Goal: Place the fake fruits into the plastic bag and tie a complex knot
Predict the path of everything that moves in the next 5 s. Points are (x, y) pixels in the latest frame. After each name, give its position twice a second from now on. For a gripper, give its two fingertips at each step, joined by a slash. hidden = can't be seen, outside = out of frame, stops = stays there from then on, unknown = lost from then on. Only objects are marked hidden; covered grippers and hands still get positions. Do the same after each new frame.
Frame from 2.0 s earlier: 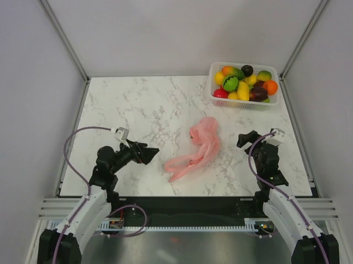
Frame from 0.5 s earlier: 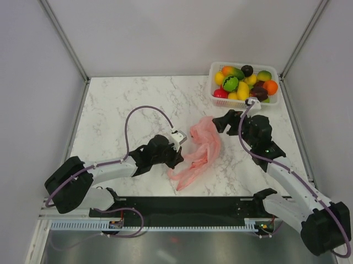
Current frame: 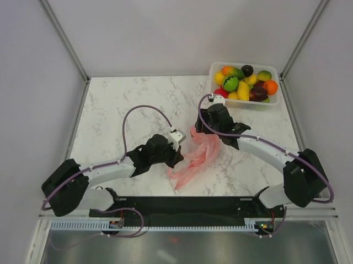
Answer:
pink plastic bag: (200, 150) (193, 148) (185, 146) (181, 145) (183, 146) (185, 146) (197, 148) (193, 157) (182, 157) (179, 157) (174, 158)
robot's left gripper: (183, 158)/(183, 158) (168, 156)/(168, 156) (160, 160)/(160, 160) (152, 154)/(166, 159) (171, 121)/(189, 127) (178, 121)/(188, 124) (201, 126)/(201, 126) (185, 136)/(185, 136) (175, 138)/(175, 138) (171, 139)/(171, 139) (170, 140)/(170, 140)
robot's right gripper: (196, 125)/(207, 125) (211, 105)/(211, 105) (200, 112)/(215, 113) (200, 124)/(215, 125) (210, 128)/(224, 131) (230, 119)/(244, 125) (232, 122)/(246, 128) (230, 124)/(246, 129) (214, 128)/(226, 130) (198, 135)/(210, 136) (181, 135)/(193, 135)

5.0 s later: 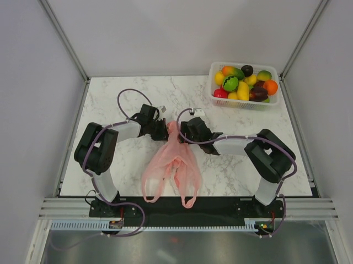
pink plastic bag: (173, 158) (177, 158) (189, 154) (189, 154) (189, 154) (185, 153) (183, 154) (185, 153) (196, 148) (198, 148) (200, 148)
robot's left gripper: (170, 140)/(170, 140) (168, 140)/(168, 140) (163, 135)/(163, 135) (162, 135)/(162, 135) (161, 136)/(161, 136) (160, 137)/(160, 137) (160, 138)/(160, 138) (160, 138)/(160, 138) (156, 132)/(156, 132) (151, 134)/(166, 134) (144, 137)/(158, 133)
robot's right gripper: (180, 136)/(191, 135) (193, 137)/(193, 137) (214, 132)/(222, 133) (218, 131)/(230, 132) (212, 129)/(226, 130) (215, 133)/(224, 135) (203, 141)/(210, 142) (207, 139)/(207, 139) (231, 132)/(231, 132) (233, 130)/(236, 131) (224, 127)/(238, 130)

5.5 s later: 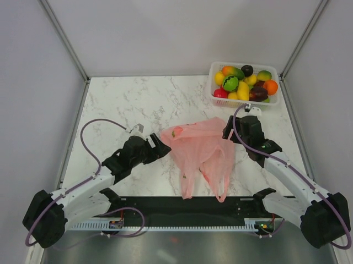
pink plastic bag: (202, 149) (202, 149) (201, 147) (201, 145) (204, 144) (205, 143) (203, 143) (191, 141) (181, 143) stops
robot's left gripper: (157, 154)/(170, 148) (165, 158)/(177, 153) (181, 148)/(185, 146) (178, 140)/(178, 140) (153, 137)/(164, 133) (171, 137)/(186, 135) (184, 137)/(184, 137) (160, 140)/(160, 140) (139, 147)/(158, 144) (162, 141)/(179, 149) (171, 145)/(184, 155)
robot's right gripper: (224, 130)/(239, 134) (219, 135)/(233, 138) (215, 142)/(226, 146) (216, 142)/(227, 146) (222, 141)/(234, 145) (220, 140)/(232, 143) (220, 140)/(232, 144) (214, 133)/(226, 133) (204, 125)/(219, 124) (206, 145)/(220, 143) (206, 163)/(218, 162)

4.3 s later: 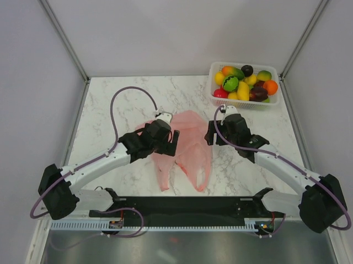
pink plastic bag: (180, 143) (180, 143) (180, 143) (171, 141) (165, 132) (170, 124) (168, 129) (168, 133) stops
small green striped watermelon: (230, 84) (230, 84) (230, 84) (230, 84) (230, 84) hidden (230, 84) (230, 84) (230, 84) (230, 83) (209, 108)
orange and green mango: (233, 73) (233, 73) (233, 73) (233, 73) (233, 73) (233, 73) (233, 73) (233, 73) (233, 72) hidden (233, 84)
robot's left gripper: (155, 143)/(174, 147) (169, 144)/(183, 154) (178, 152)/(180, 153) (170, 142)/(170, 142) (153, 138)/(153, 138) (161, 121)/(161, 121) (165, 122)/(165, 122) stops
robot's right gripper: (205, 137)/(220, 135) (208, 161)/(221, 160) (201, 166)/(213, 165) (205, 161)/(205, 161) (196, 132)/(207, 130) (210, 100)/(228, 101) (205, 101)/(222, 102) (225, 84)/(241, 89) (226, 80)/(240, 85) (226, 81)/(240, 85) (208, 102)/(222, 103)

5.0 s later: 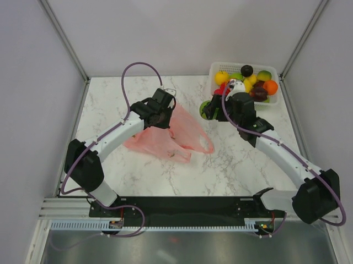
small green striped watermelon: (207, 110) (188, 141) (179, 135) (175, 133) stops
orange and green mango: (233, 84) (233, 84) (233, 84) (233, 84) (233, 84) (233, 84) (233, 84) (233, 84) hidden hidden (206, 103)
robot's right gripper: (205, 109)/(219, 110) (185, 141)/(197, 139) (173, 129)/(186, 128) (177, 132)/(190, 131) (188, 130)/(201, 129) (220, 104)/(234, 107) (228, 84)/(241, 87) (223, 81)/(239, 85) (231, 85)/(240, 87) (221, 84)/(232, 85) (206, 104)/(215, 101)

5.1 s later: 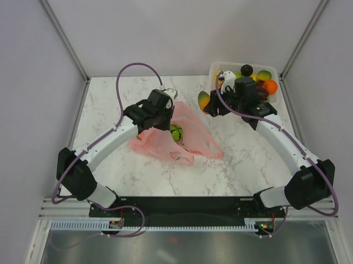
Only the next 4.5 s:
orange and green mango: (206, 103) (199, 124) (184, 128) hidden hidden hidden hidden hidden hidden hidden
small red fruit: hidden (226, 87) (226, 87) hidden hidden (226, 87) (226, 87) (226, 87) hidden (224, 80)
robot's right gripper: (205, 109)/(214, 105) (203, 130)/(209, 126) (190, 132)/(195, 129) (162, 132)/(173, 128) (175, 114)/(186, 111) (217, 75)/(232, 80) (213, 72)/(228, 77) (220, 80)/(234, 84) (223, 85)/(234, 88) (221, 81)/(233, 84)

